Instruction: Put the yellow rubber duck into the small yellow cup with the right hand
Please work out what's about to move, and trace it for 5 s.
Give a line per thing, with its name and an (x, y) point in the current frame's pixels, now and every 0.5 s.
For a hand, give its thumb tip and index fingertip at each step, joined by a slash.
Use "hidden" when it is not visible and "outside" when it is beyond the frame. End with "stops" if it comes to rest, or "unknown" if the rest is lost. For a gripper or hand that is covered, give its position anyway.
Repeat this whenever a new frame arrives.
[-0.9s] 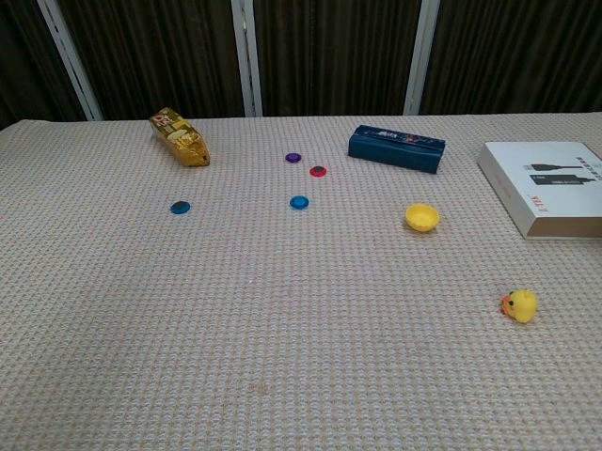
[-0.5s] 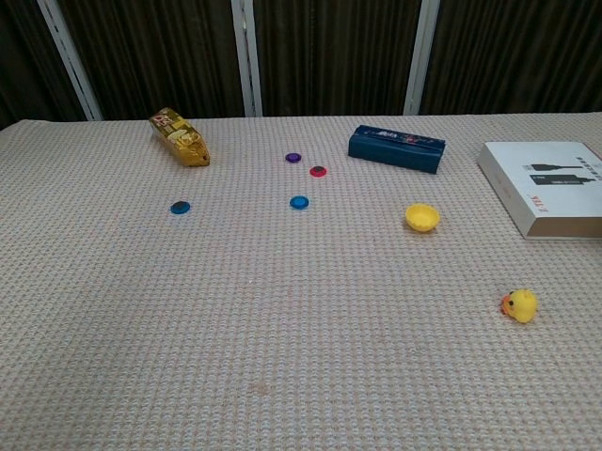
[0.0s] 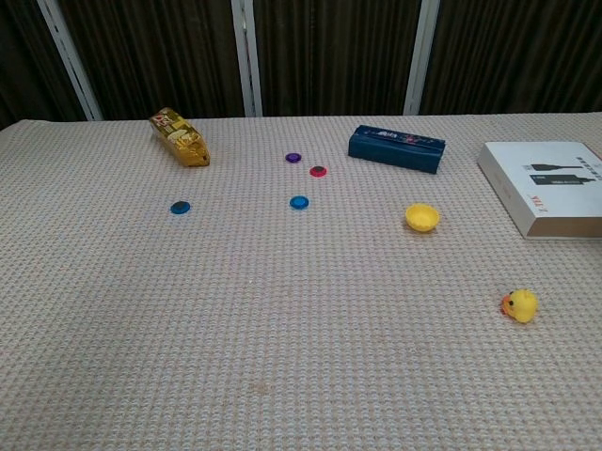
yellow rubber duck: (519, 305) (519, 305) (519, 305) (519, 305) (519, 305) (519, 305) (520, 301) (522, 300) (515, 288) (478, 254) (439, 229)
right robot hand: outside (600, 277)/(585, 190) (531, 309)/(505, 237) (501, 324)/(480, 273) (504, 328)/(492, 293) (501, 328)/(490, 294) (512, 320)/(497, 287) (521, 319)/(506, 287) (517, 306)/(502, 275) (481, 272)/(467, 242) (441, 246)/(429, 219)

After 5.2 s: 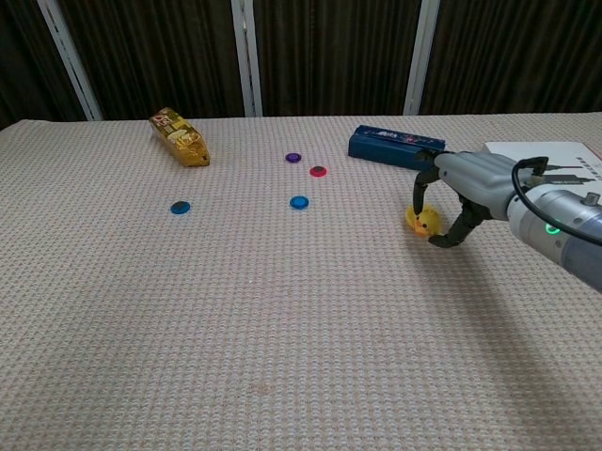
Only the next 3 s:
yellow rubber duck: (427, 223) (424, 215) (426, 212) (421, 211) stops
right robot hand: (429, 240)/(418, 213) (425, 229)/(414, 205) (427, 226)/(417, 204) (423, 226)/(412, 202) (430, 227)/(410, 187) (493, 233)/(455, 158) (571, 232)/(516, 132)

